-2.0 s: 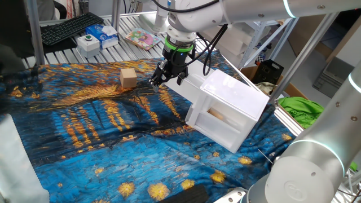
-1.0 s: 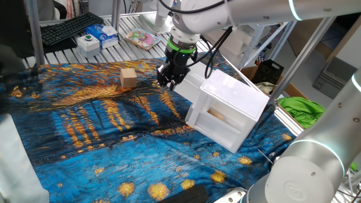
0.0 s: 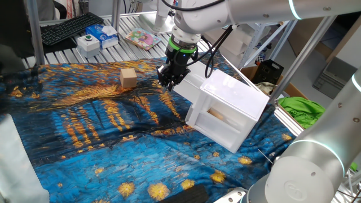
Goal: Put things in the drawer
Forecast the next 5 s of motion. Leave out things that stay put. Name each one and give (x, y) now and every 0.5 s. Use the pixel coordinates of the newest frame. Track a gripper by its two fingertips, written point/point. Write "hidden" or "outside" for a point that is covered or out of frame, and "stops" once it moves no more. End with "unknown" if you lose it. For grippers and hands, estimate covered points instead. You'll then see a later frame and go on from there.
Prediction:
gripper: (164, 91)/(168, 90) (164, 91)/(168, 91) (164, 91)/(168, 91) (166, 91)/(166, 91) (166, 91)/(166, 91) (166, 91)/(166, 91) (160, 91)/(160, 91) (150, 86)/(150, 86) (141, 84)/(141, 84) stops

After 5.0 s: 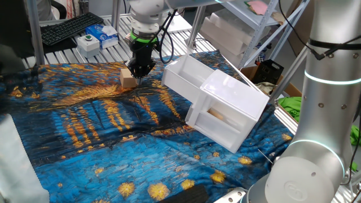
gripper: (138, 84)/(138, 84) (138, 84)/(138, 84) (139, 84)/(139, 84) (138, 83)/(138, 83) (138, 83)/(138, 83) (139, 84)/(139, 84) (138, 83)/(138, 83) (135, 80)/(135, 80) (131, 78)/(131, 78) (128, 77)/(130, 77) (124, 76)/(133, 74)

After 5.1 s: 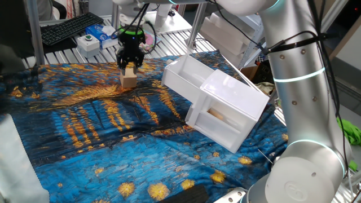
wooden block: (129, 78) (129, 78) (129, 78) (129, 78) (129, 78) (129, 78) (129, 78) (129, 78) (131, 75) (133, 70) (137, 66)
gripper: (124, 74)/(133, 73) (122, 72)/(133, 71) (119, 72)/(134, 71) (118, 72)/(136, 71) (119, 73)/(137, 72) (119, 74)/(136, 73) (121, 75)/(134, 74) (123, 75)/(135, 74) (125, 72)/(136, 71) (127, 67)/(138, 65) (132, 64)/(143, 61)

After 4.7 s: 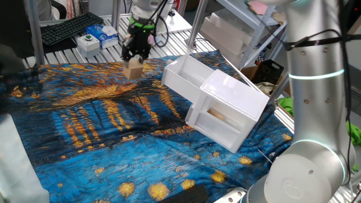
wooden block: (133, 69) (139, 65) (143, 61) (146, 60) (149, 58) (149, 58) (149, 58) (149, 58) (149, 58) (149, 58) (152, 54)
gripper: (127, 67)/(138, 65) (132, 64)/(143, 61) (138, 60)/(148, 57) (142, 58)/(152, 55) (143, 56)/(153, 52) (143, 57)/(153, 52) (143, 57)/(154, 53) (143, 56)/(154, 52) (143, 57)/(154, 53) (143, 57)/(153, 52) (146, 54)/(156, 49)

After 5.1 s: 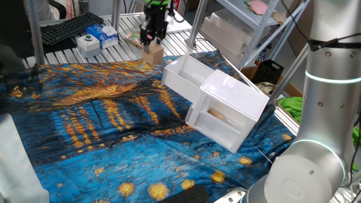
wooden block: (153, 54) (159, 51) (170, 51) (179, 52) (185, 56) (187, 60) (188, 63) (188, 67) (188, 70) (186, 71) (186, 72)
gripper: (148, 52)/(158, 47) (155, 49)/(165, 44) (166, 50)/(175, 46) (174, 50)/(183, 46) (181, 54)/(189, 50) (183, 58)/(191, 54) (184, 61)/(192, 57) (185, 65)/(193, 60) (183, 68)/(192, 63) (182, 70)/(190, 65) (181, 71)/(190, 66)

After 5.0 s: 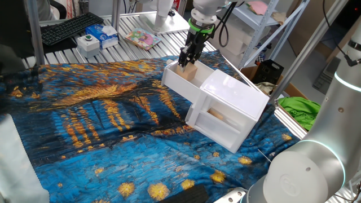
gripper: (181, 71)/(190, 66) (181, 71)/(189, 67) (180, 72)/(188, 67) (179, 71)/(189, 67) (180, 71)/(190, 66) (183, 69)/(189, 66) (181, 64)/(187, 61) (177, 59)/(184, 56) (170, 58)/(179, 54) (166, 57)/(176, 53) (164, 56)/(174, 52)

